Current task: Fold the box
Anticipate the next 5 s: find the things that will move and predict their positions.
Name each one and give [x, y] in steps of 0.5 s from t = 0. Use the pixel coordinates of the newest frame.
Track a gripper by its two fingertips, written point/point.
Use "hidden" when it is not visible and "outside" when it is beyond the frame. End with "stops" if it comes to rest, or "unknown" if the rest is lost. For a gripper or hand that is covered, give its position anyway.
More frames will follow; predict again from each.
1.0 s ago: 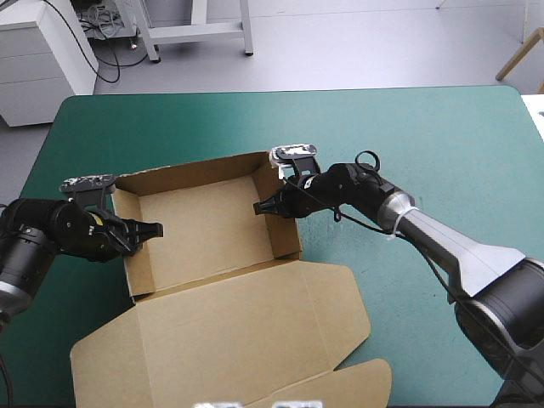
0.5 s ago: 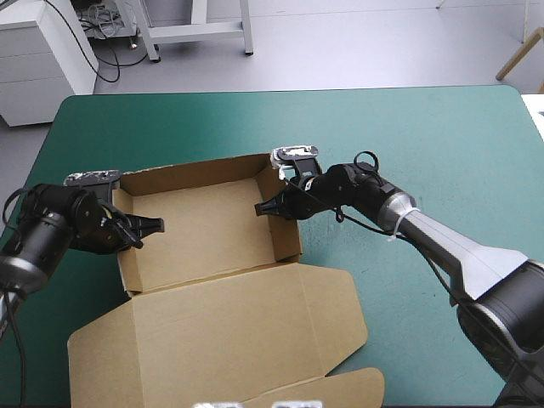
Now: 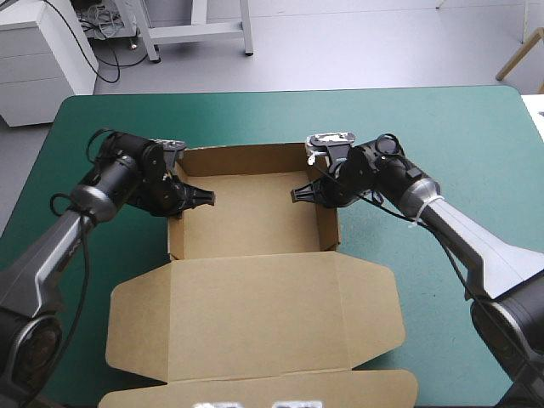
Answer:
brown cardboard box: [257, 279] [284, 279] [284, 279] [283, 279] [283, 279] [283, 280] [283, 280] [283, 280] [302, 272] [393, 248] [443, 240]
left gripper: [181, 215]/[172, 216] [214, 217]/[205, 217] [221, 217]/[207, 215] [228, 218]/[208, 214] [230, 185]/[218, 172] [199, 137]/[196, 115] [158, 200]/[147, 176] [135, 342]/[122, 308] [126, 388]/[114, 348] [124, 396]/[112, 353] [124, 396]/[111, 353]
right gripper: [322, 204]/[332, 203] [352, 208]/[361, 207] [348, 208]/[362, 206] [343, 207]/[361, 205] [340, 192]/[361, 188] [343, 187]/[363, 181] [345, 199]/[362, 194] [346, 207]/[357, 203] [362, 199]/[372, 196] [475, 189]/[484, 188] outside

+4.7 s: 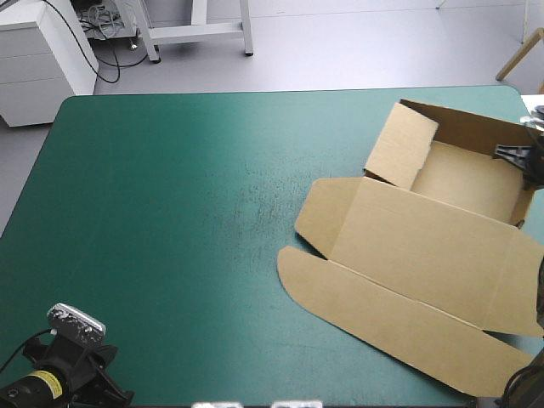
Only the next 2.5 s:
brown cardboard box: [434, 238] [448, 241] [460, 242] stops
right gripper: [527, 186]/[536, 187] outside outside outside [468, 314]/[486, 289] [453, 378]/[472, 343]

